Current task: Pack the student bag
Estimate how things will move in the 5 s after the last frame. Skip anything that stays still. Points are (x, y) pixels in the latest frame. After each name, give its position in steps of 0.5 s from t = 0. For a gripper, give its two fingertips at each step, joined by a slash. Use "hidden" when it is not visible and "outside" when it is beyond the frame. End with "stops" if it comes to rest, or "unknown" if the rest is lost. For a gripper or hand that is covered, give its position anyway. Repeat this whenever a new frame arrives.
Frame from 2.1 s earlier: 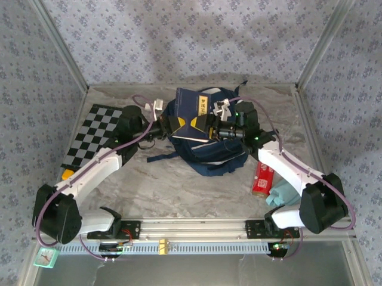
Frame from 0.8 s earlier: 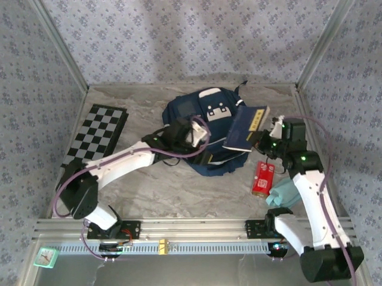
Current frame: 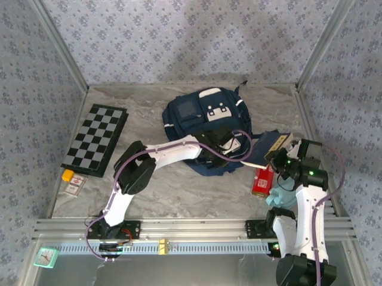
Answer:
navy book with yellow label: (267, 150) (260, 150) (243, 147) (226, 145) (212, 143) (210, 140) (209, 137) hidden hidden hidden hidden
navy backpack: (208, 130) (207, 130) (204, 132) (202, 133) stops
robot's left gripper: (222, 158)/(224, 161) (215, 143)/(215, 143) (202, 130)/(202, 131) (201, 128)/(201, 128) (201, 128)/(202, 129) (201, 129)/(202, 129) (201, 130)/(204, 131) (159, 125)/(172, 123) (152, 135)/(161, 130) (161, 134)/(165, 131) (164, 134)/(164, 134)
robot's right gripper: (267, 157)/(267, 158) (261, 156)/(262, 157) (224, 155)/(225, 155) (216, 143)/(222, 147) (219, 153)/(227, 156) (219, 151)/(219, 151) (224, 148)/(230, 149) (226, 158)/(236, 163) (209, 161)/(219, 166) (207, 160)/(217, 166) (218, 153)/(228, 159)

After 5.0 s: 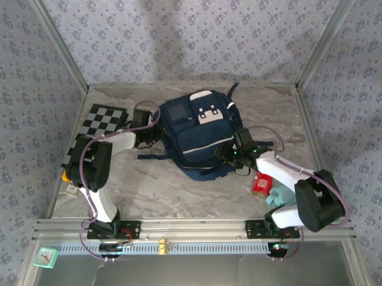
robot's left gripper: (164, 134)/(164, 134) (177, 153)/(177, 153) (179, 153)/(180, 153) (181, 154)/(181, 153) (181, 153)/(182, 152) (184, 152)/(184, 152) (184, 151)/(184, 151) (185, 151)/(186, 150) (185, 150)/(185, 150) (178, 143)/(178, 143) (171, 129)/(171, 128)
robot's right gripper: (218, 154)/(228, 160) (227, 129)/(239, 134) (215, 151)/(230, 153) (193, 172)/(204, 171) (189, 165)/(196, 165) (193, 163)/(199, 163) (197, 162)/(198, 161) (197, 161)/(202, 160) (198, 159)/(201, 159) (210, 163)/(210, 163) (217, 166)/(217, 166)

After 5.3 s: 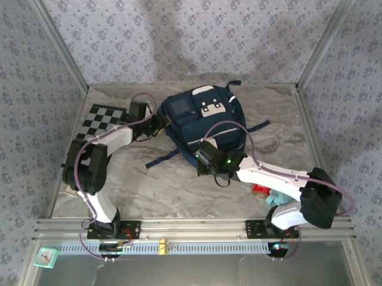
navy backpack: (203, 125) (203, 125) (203, 125) (201, 125) (198, 124) (197, 123) (197, 123) (197, 123) (196, 123) (194, 124) (191, 126)
robot's left gripper: (164, 128)/(169, 122) (186, 158)/(193, 150) (192, 161)/(194, 158) (186, 155)/(186, 155) (173, 145)/(173, 145) (159, 140)/(165, 134) (176, 160)/(184, 151) (181, 159)/(185, 153) (182, 153)/(182, 153) (172, 147)/(172, 147) (160, 144)/(160, 144)
robot's right gripper: (203, 164)/(203, 163) (203, 165)/(203, 165) (203, 167)/(203, 167) (209, 167)/(210, 167) (212, 165)/(213, 165) (197, 163)/(197, 163) (196, 164)/(196, 164) (195, 164)/(196, 164) (196, 163)/(196, 162) (203, 161)/(204, 161) (218, 157)/(218, 157)

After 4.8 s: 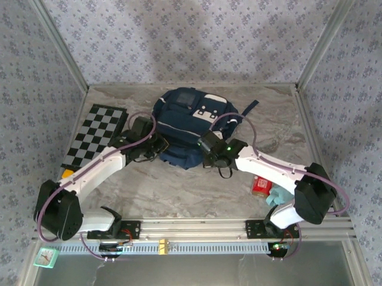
navy backpack: (193, 125) (189, 126) (187, 127) (186, 129) (186, 129) (186, 129) (186, 129) (187, 129) (189, 128) (192, 127) (195, 125)
robot's left gripper: (165, 145)/(165, 145) (158, 144)/(158, 144) (153, 145)/(153, 145) (147, 146)/(152, 142) (164, 153)/(171, 149) (175, 162)/(180, 159) (174, 167)/(179, 164) (173, 166)/(178, 164) (164, 152)/(169, 150) (154, 149)/(159, 146) (186, 153)/(193, 151)
robot's right gripper: (212, 158)/(213, 158) (223, 152)/(223, 152) (225, 144)/(226, 144) (219, 144)/(222, 144) (215, 127)/(225, 130) (211, 122)/(221, 126) (210, 122)/(219, 126) (214, 122)/(214, 122) (221, 125)/(221, 125) (223, 118)/(223, 119) (222, 127)/(226, 132)

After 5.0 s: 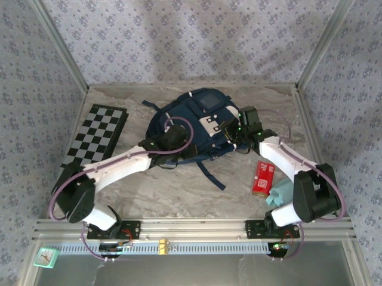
robot's left gripper: (186, 153)/(193, 151) (192, 155)/(198, 154) (191, 156)/(197, 154) (189, 157)/(195, 155) (188, 156)/(194, 155) (187, 156)/(192, 154) (192, 153)/(197, 151) (201, 153)/(212, 152) (196, 150)/(210, 148) (192, 148)/(201, 145) (196, 149)/(204, 148)
robot's right gripper: (222, 128)/(226, 132) (213, 135)/(219, 140) (211, 134)/(219, 139) (211, 135)/(219, 139) (211, 133)/(217, 136) (214, 128)/(214, 128) (214, 129)/(214, 129) (213, 131)/(213, 131) stops

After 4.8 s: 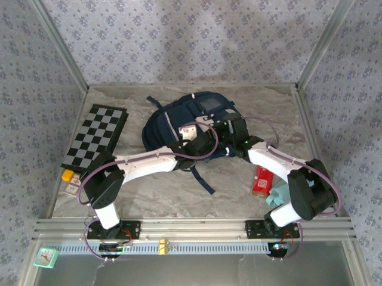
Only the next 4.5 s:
robot's left gripper: (191, 147)/(199, 146) (196, 149)/(206, 149) (196, 147)/(205, 147) (201, 146)/(209, 147) (202, 144)/(204, 144) (195, 152)/(195, 152) (194, 152)/(197, 152) (192, 149)/(192, 149) (196, 154)/(196, 154) (197, 153)/(197, 153)
robot's right gripper: (210, 130)/(210, 130) (210, 130)/(210, 130) (209, 130)/(210, 130) (209, 130)/(209, 131) (209, 130)/(209, 130) (215, 129)/(215, 129) (216, 129)/(216, 129) (218, 129)/(219, 129) (221, 117)/(221, 117) (215, 127)/(220, 134)

